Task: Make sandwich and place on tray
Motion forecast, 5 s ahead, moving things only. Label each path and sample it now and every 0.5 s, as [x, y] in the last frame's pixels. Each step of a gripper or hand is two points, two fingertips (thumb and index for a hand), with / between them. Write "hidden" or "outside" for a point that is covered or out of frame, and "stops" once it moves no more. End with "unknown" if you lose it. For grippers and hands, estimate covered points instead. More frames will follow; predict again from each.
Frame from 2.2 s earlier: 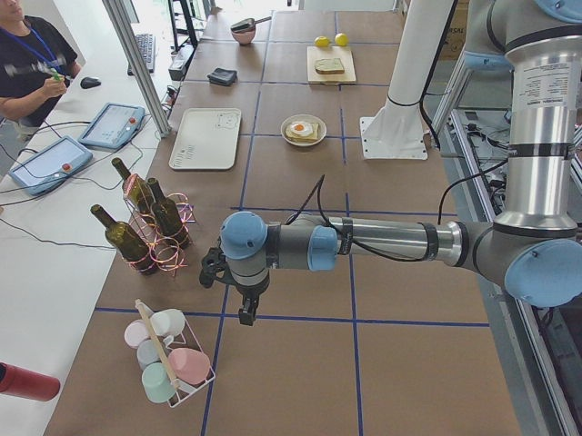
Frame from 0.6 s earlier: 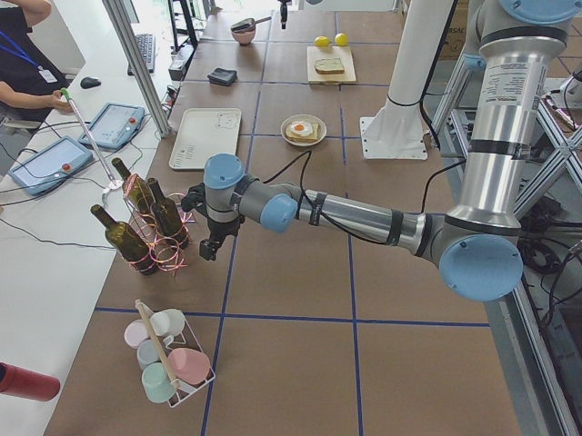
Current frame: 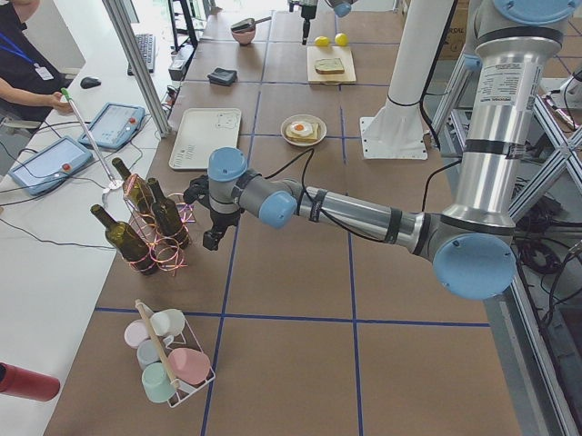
plain bread slice: [329, 65] [329, 65] [329, 65] [329, 65] [329, 65] [329, 66] [331, 66] [322, 66] [312, 65] [304, 72] [302, 102]
robot's left gripper: [215, 248]/[234, 226] [219, 242]/[237, 220] [219, 242]/[236, 219] [219, 242]/[237, 220] [219, 243]/[237, 221] [219, 244]/[237, 222] [220, 241]/[236, 218] [231, 221]/[243, 198] [253, 194]/[259, 171] [266, 172]/[269, 150] [271, 165]/[274, 144]
robot's right gripper: [305, 46]/[305, 41] [319, 53]/[320, 47] [327, 62]/[326, 55] [329, 64]/[328, 58] [328, 64]/[328, 62] [328, 63]/[328, 63] [330, 62]/[330, 62] [326, 53]/[326, 52] [318, 52]/[318, 52] [302, 62]/[302, 62] [302, 94]/[302, 94]

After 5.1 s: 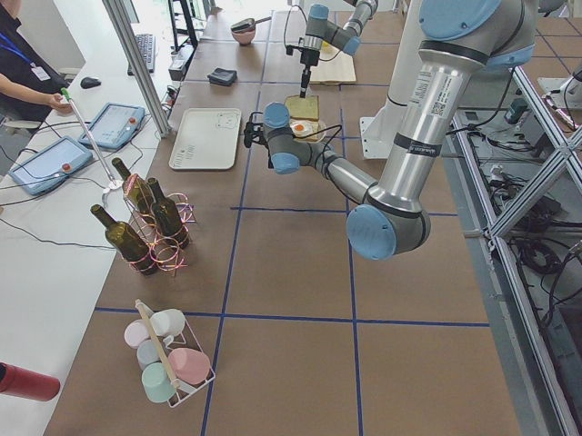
plain bread slice: [302, 108] [301, 114] [301, 120] [300, 125] stops
hand on the left: [63, 94]/[72, 103] [57, 91]/[65, 100] [52, 88]/[58, 96] [47, 86]/[51, 95] [46, 99]/[47, 107] [45, 112]/[43, 119] [52, 106]/[49, 113] [62, 94]/[59, 101] outside outside outside
hand on the right: outside outside outside [42, 35]/[40, 44] outside outside outside [66, 63]/[69, 70] outside outside outside
robot's left gripper: [272, 165]/[274, 143] [272, 163]/[275, 142] [272, 162]/[275, 141] [273, 160]/[275, 139] [291, 151]/[291, 133] [304, 146]/[304, 135] [308, 149]/[307, 140] [307, 149]/[307, 141] [306, 148]/[306, 140] [305, 146]/[305, 144] [303, 144]/[303, 143]
robot's right gripper: [302, 99]/[302, 99] [301, 113]/[301, 113] [298, 118]/[298, 118] [295, 114]/[296, 113] [280, 89]/[284, 88] [272, 80]/[275, 77] stops

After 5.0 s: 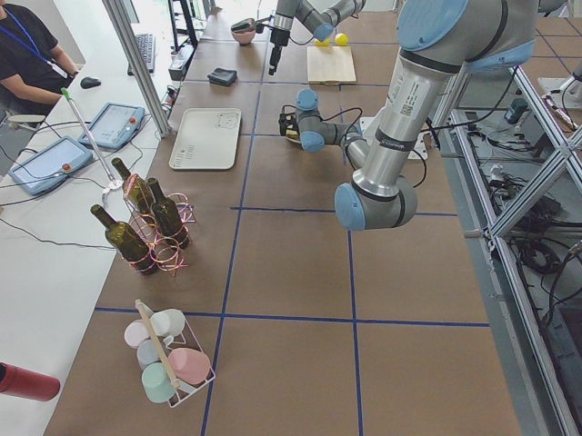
plain bread slice: [300, 127] [274, 120] [247, 112] [227, 117] [210, 127] [199, 135] stops
white plate with egg toast: [303, 129] [276, 122] [249, 114] [229, 118] [212, 129] [200, 136] stops
robot's left gripper: [303, 144]/[303, 143] [287, 137]/[286, 137] [259, 128]/[258, 127] [242, 127]/[242, 126] [224, 138]/[223, 137] [219, 147]/[218, 147] [223, 148]/[217, 140] [232, 147]/[225, 137] [245, 155]/[240, 138] [242, 190]/[244, 169] [235, 248]/[247, 225]
robot's right gripper: [272, 76]/[274, 73] [271, 67]/[274, 64] [271, 56]/[273, 53] [269, 43]/[268, 34] [271, 29]/[268, 20] [272, 25]/[269, 16] [272, 25]/[269, 15] [272, 23]/[269, 14] [278, 14]/[275, 5] [288, 6]/outside [289, 4]/outside

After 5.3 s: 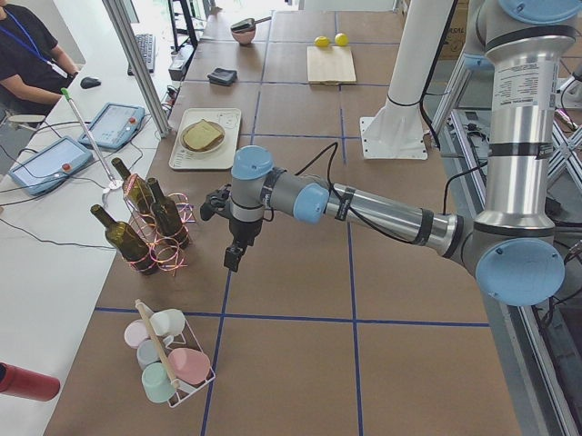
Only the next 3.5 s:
robot's left gripper: [234, 270]/[249, 246] [242, 302]/[256, 273] [247, 321]/[258, 289] [251, 327]/[261, 294] stops

